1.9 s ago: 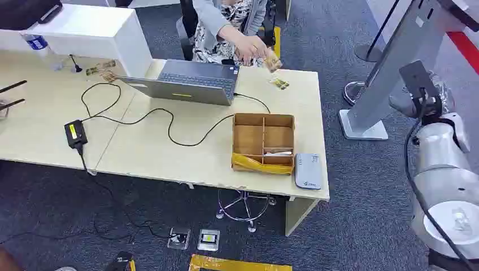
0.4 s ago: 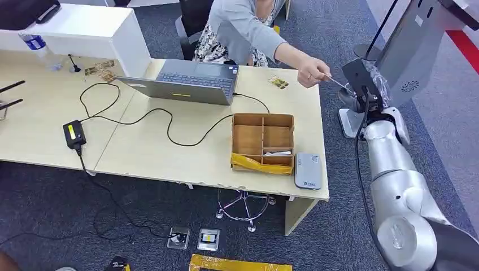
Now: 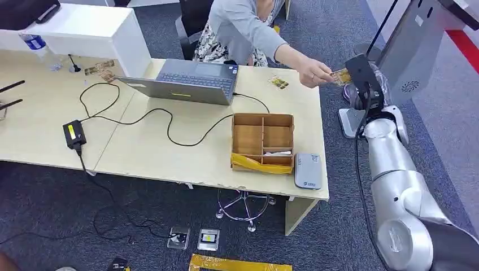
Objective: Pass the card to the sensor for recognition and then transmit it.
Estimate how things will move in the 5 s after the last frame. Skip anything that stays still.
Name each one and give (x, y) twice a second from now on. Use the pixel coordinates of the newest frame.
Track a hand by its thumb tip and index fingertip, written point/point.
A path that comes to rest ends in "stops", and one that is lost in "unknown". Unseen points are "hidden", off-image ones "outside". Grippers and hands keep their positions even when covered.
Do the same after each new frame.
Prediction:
tan card: (341, 77) (341, 84) (333, 88) (327, 90) (321, 92) (320, 87) (321, 88) (325, 96) (342, 116) (334, 135) (322, 147)
robot hand: (346, 88)/(359, 73) (352, 94)/(362, 78) (334, 94)/(352, 81) (326, 95)/(342, 80) (319, 96)/(331, 79) (319, 91)/(325, 83) (321, 91)/(326, 85) (326, 99)/(331, 94) (343, 119)/(348, 114) (336, 138)/(340, 133) (325, 150)/(329, 145)
human hand on the left: (332, 72)/(332, 79) (329, 79)/(328, 86) (324, 79)/(321, 85) (320, 82)/(317, 88) (315, 85)/(313, 91) (312, 81)/(311, 87) (312, 81)/(314, 88) (261, 33)/(266, 36) (228, 40)/(228, 45) (225, 46)/(224, 51) (226, 47)/(226, 52)
human hand on the right: outside outside outside outside outside outside outside (240, 58)/(244, 64) (235, 58)/(240, 64) (232, 58)/(235, 64) (231, 58)/(234, 64)

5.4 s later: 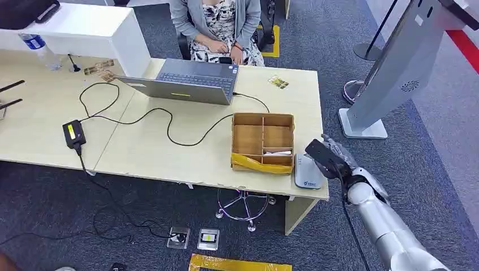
tan card: (314, 156) (322, 159) (326, 159) (321, 162) (316, 163) (312, 165) (307, 168) (309, 169) (315, 165) hidden hidden
robot hand: (317, 159)/(321, 154) (325, 162)/(329, 157) (329, 162)/(333, 157) (325, 165)/(328, 159) (320, 166)/(324, 161) (316, 168)/(320, 163) (311, 171)/(315, 166) (314, 172)/(317, 167) (319, 168)/(323, 162) (314, 145)/(318, 139) (308, 122)/(313, 116)

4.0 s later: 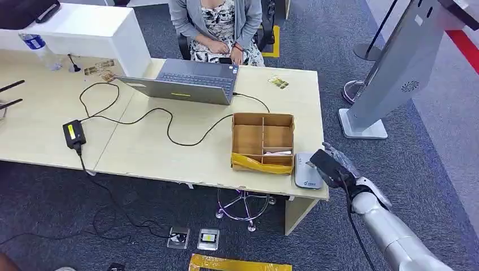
tan card: (315, 165) hidden hidden hidden hidden (293, 96) (284, 91) (264, 86) (255, 85) stops
yellow-green card: (278, 82) (278, 82) (278, 82) (278, 82) (278, 82) (278, 82) (278, 82) (283, 82) (283, 96) (280, 134) (279, 154)
robot hand: (319, 168)/(323, 162) (314, 145)/(318, 139) (308, 122)/(313, 116) (303, 100)/(308, 92) (303, 99)/(309, 90) (300, 101)/(306, 89) (295, 97)/(307, 84) (357, 96)/(365, 80) (398, 96)/(405, 76) (395, 95)/(403, 75) (386, 95)/(394, 75)
human hand on the left: (227, 47)/(227, 52) (228, 45)/(228, 51) (229, 43)/(228, 49) (230, 41)/(229, 47) (257, 49)/(261, 54) (279, 79)/(282, 86) (275, 87)/(278, 94) (275, 82)/(277, 88) (278, 88)/(281, 93) (282, 129)/(282, 135) (279, 76)/(288, 68)

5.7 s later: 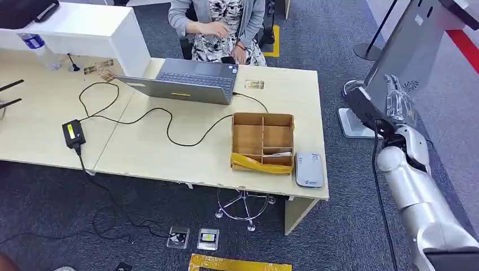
robot hand: (367, 107)/(384, 81) (349, 124)/(363, 88) (325, 152)/(327, 114) (306, 163)/(307, 126) (290, 169)/(292, 133) (282, 169)/(284, 134) (275, 168)/(278, 135) (272, 164)/(274, 134) (272, 159)/(274, 131) (269, 155)/(271, 127) (269, 161)/(271, 135)
human hand on the left: (225, 30)/(229, 33) (210, 47)/(209, 52) stops

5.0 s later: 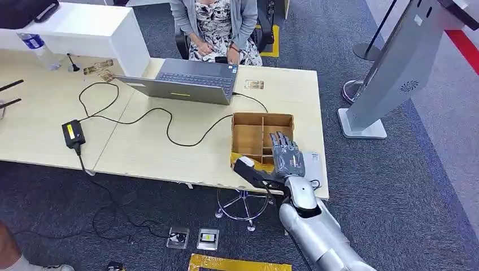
robot hand: (269, 161)/(271, 135) (271, 159)/(268, 151) (271, 159)/(268, 150) (271, 157)/(267, 149) (274, 149)/(270, 143) (277, 142)/(273, 136) (279, 120)/(274, 114) (276, 109)/(270, 102) (277, 106)/(272, 98) (282, 93)/(277, 86) (279, 92)/(273, 85)
human hand on the left: (212, 47)/(210, 52) (212, 47)/(210, 52) (212, 47)/(210, 52) (212, 47)/(211, 52) (213, 47)/(212, 52) (214, 47)/(213, 52) (216, 48)/(214, 53) (216, 48)/(214, 53) (214, 44)/(213, 50) (279, 61)/(269, 85) (284, 73)/(277, 91)

